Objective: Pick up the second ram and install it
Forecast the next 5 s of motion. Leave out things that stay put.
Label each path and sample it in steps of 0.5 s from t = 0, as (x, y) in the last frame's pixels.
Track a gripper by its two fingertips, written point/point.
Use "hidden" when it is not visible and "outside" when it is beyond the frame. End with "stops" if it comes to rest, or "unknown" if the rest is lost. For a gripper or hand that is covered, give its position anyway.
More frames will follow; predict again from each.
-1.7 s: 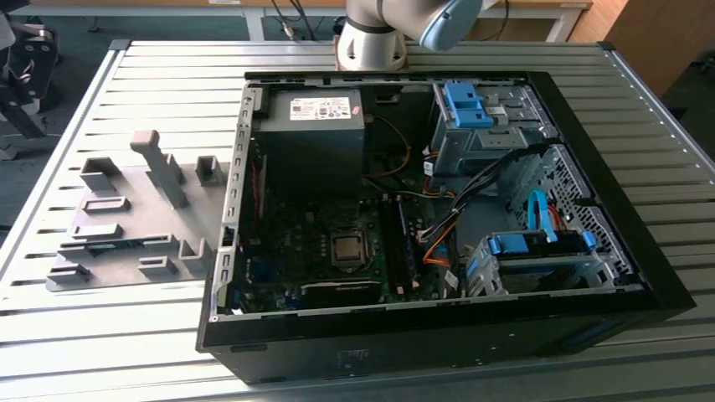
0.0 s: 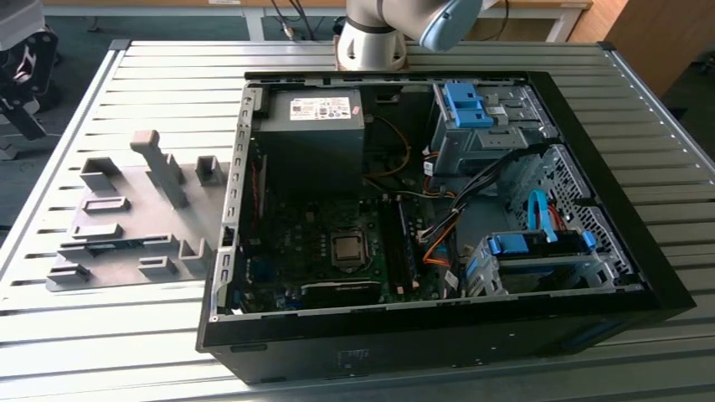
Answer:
gripper: (43, 144)/(42, 144) (42, 144)/(41, 145) (42, 145)/(41, 145) (42, 146)/(41, 146) (42, 147)/(41, 147) (44, 149)/(43, 150) (46, 153)/(46, 154) (49, 157)/(49, 157) (48, 160)/(47, 160) (46, 165)/(46, 166) (50, 169)/(49, 169)

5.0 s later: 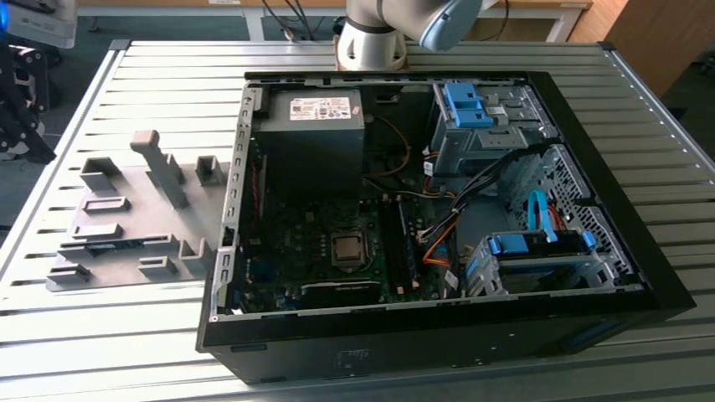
gripper: (50, 169)/(49, 169) (53, 172)/(53, 172) (57, 174)/(56, 174) (60, 170)/(54, 180) (65, 174)/(56, 189) (68, 181)/(60, 197) (72, 187)/(63, 205) (77, 191)/(67, 212) (81, 196)/(72, 216) (85, 200)/(76, 221) (89, 205)/(81, 225)

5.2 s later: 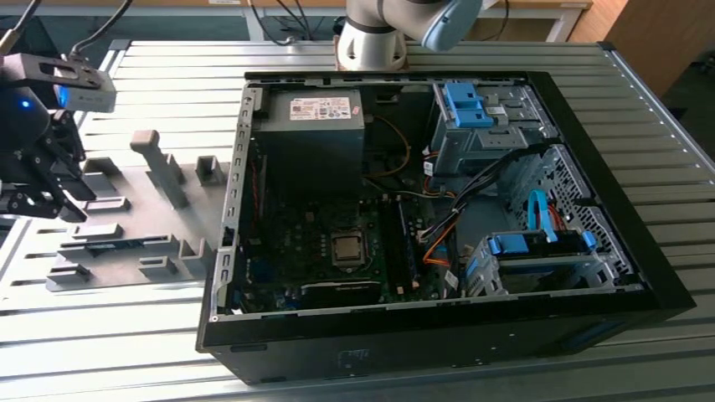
gripper: (91, 207)/(82, 227) (92, 211)/(84, 231) (92, 211)/(84, 231) (93, 212)/(84, 232) (94, 213)/(86, 233) (96, 216)/(88, 236) (98, 220)/(90, 239) (102, 223)/(94, 243) (105, 227)/(98, 247) (108, 231)/(100, 251) (110, 234)/(103, 253)

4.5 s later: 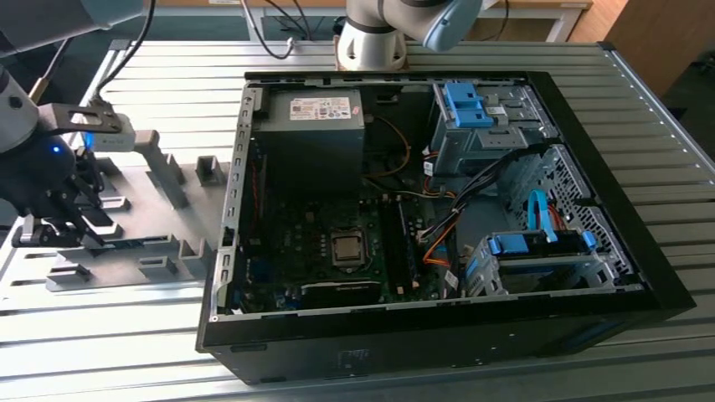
gripper: (108, 231)/(100, 251) (110, 234)/(103, 253) (110, 234)/(103, 253) (110, 235)/(103, 254) (111, 235)/(104, 254) (112, 237)/(106, 256) (113, 238)/(107, 257) (116, 241)/(109, 259) stops

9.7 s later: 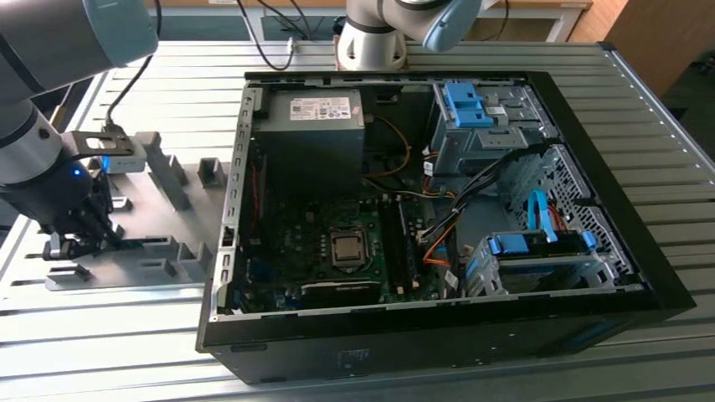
green RAM stick: (117, 247) (116, 246) (115, 244) (114, 243) (112, 241) (108, 236) (107, 234) (106, 233) stops
gripper: (117, 250)/(116, 253) (116, 250)/(116, 253) (116, 250)/(115, 252) (113, 247)/(113, 250) (111, 245)/(110, 247) (107, 241)/(106, 244) (103, 238)/(102, 241) stops

